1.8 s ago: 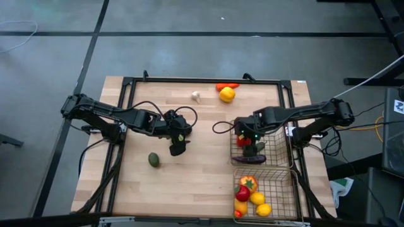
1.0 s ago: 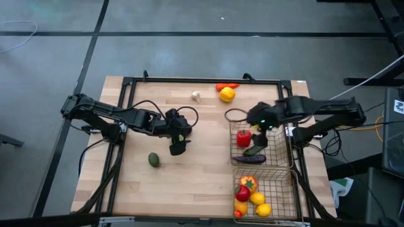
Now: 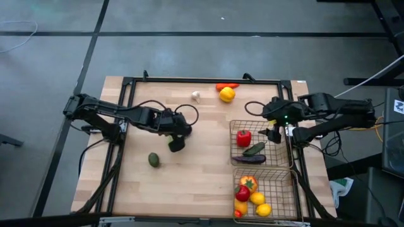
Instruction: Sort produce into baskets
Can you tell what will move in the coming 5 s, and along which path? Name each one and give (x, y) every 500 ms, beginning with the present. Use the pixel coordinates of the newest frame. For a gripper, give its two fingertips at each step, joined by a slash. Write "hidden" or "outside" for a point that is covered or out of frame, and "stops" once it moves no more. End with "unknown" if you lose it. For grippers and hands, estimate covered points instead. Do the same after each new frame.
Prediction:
light green squash: (177, 141) (177, 141) (177, 141) (177, 141) (178, 141) (178, 140) (186, 141) (204, 144) (221, 146) (232, 144) (238, 145)
robot's left gripper: (180, 124)/(185, 139) (165, 130)/(180, 131) (167, 140)/(183, 138) (169, 141)/(184, 139) (169, 142)/(185, 141) (171, 142)/(186, 141) (173, 143)/(186, 143) (189, 157)/(201, 158) (224, 159)/(231, 157) (227, 141)/(234, 144) (238, 146)/(244, 155)

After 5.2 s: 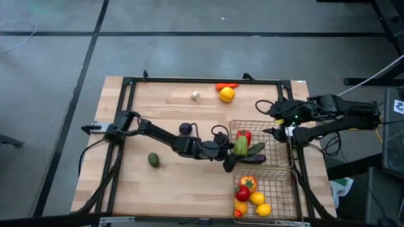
robot's left gripper: (238, 146)/(245, 156) (237, 140)/(244, 150) (237, 140)/(244, 150) (237, 141)/(244, 150) (237, 140)/(244, 150) (237, 139)/(244, 150) (237, 139)/(244, 151) (239, 133)/(243, 149) (221, 118)/(227, 134) (207, 111)/(214, 125) (184, 115)/(193, 128)
robot's right gripper: (263, 131)/(265, 114) (263, 131)/(265, 114) (263, 131)/(265, 114) (263, 131)/(265, 115) (263, 131)/(265, 115) (263, 131)/(265, 115) (263, 131)/(265, 115) (263, 131)/(265, 115) (257, 130)/(260, 114) (245, 129)/(249, 113) (236, 129)/(240, 112)

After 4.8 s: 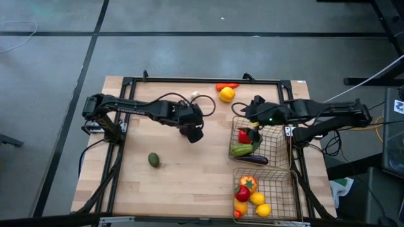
round dark purple vegetable: (185, 129) (185, 129) (185, 129) (185, 129) (186, 129) (187, 129) (198, 128) (218, 131) (236, 136) (239, 144) (239, 144)
robot's left gripper: (193, 115)/(201, 128) (182, 119)/(191, 131) (183, 124)/(191, 134) (184, 125)/(192, 135) (185, 126)/(193, 136) (186, 127)/(192, 135) (196, 127)/(202, 134) (220, 122)/(223, 130) (242, 132)/(245, 142) (242, 140)/(246, 151) (241, 139)/(245, 151)
robot's right gripper: (238, 128)/(242, 111) (236, 130)/(239, 113) (236, 130)/(239, 113) (236, 130)/(239, 113) (236, 130)/(239, 113) (236, 130)/(239, 113) (242, 130)/(245, 113) (246, 126)/(249, 108) stops

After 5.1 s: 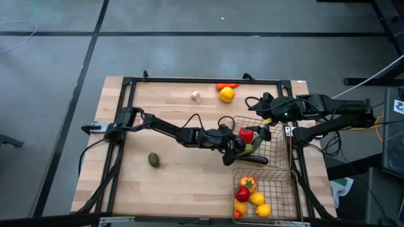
robot's left gripper: (241, 139)/(245, 151) (241, 138)/(246, 148) (241, 136)/(246, 150) (242, 127)/(246, 143) (224, 110)/(229, 126) (203, 112)/(210, 126) (197, 118)/(203, 132) (197, 118)/(203, 133) (197, 118)/(203, 133) (197, 121)/(202, 136) (197, 121)/(202, 137)
robot's right gripper: (246, 127)/(249, 110) (246, 127)/(249, 110) (246, 127)/(249, 110) (246, 127)/(249, 110) (246, 127)/(249, 110) (243, 128)/(246, 111) (234, 115)/(240, 99) (229, 94)/(238, 85) (228, 92)/(238, 85) (227, 90)/(236, 83) (224, 81)/(234, 74)

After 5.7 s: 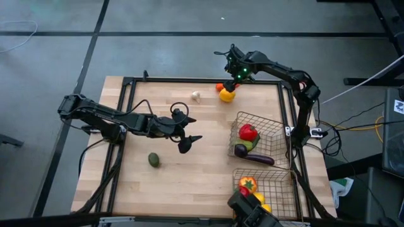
light green squash: (243, 144) (243, 144) (244, 143) (251, 143) (258, 141) stops
red bell pepper: (248, 132) (248, 132) (250, 133) (261, 136) (270, 138) stops
dark green cucumber: (253, 143) (253, 143) (255, 143) (260, 148) stops
robot's right gripper: (227, 90)/(236, 83) (225, 93)/(234, 85) (226, 96)/(234, 88) (225, 98)/(233, 90) (225, 98)/(233, 90) (226, 97)/(232, 91) (226, 97)/(232, 91) (230, 100)/(236, 94) (231, 99)/(236, 93) (220, 92)/(226, 86) (217, 92)/(222, 85)

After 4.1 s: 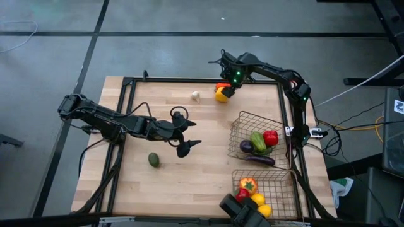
robot's right gripper: (229, 96)/(234, 90) (219, 93)/(224, 86) (217, 92)/(222, 85) (217, 92)/(222, 85) (218, 93)/(223, 86) (217, 94)/(223, 87) (220, 96)/(228, 86) (221, 97)/(229, 88) (216, 93)/(227, 86) (213, 96)/(224, 90) (216, 97)/(226, 90)

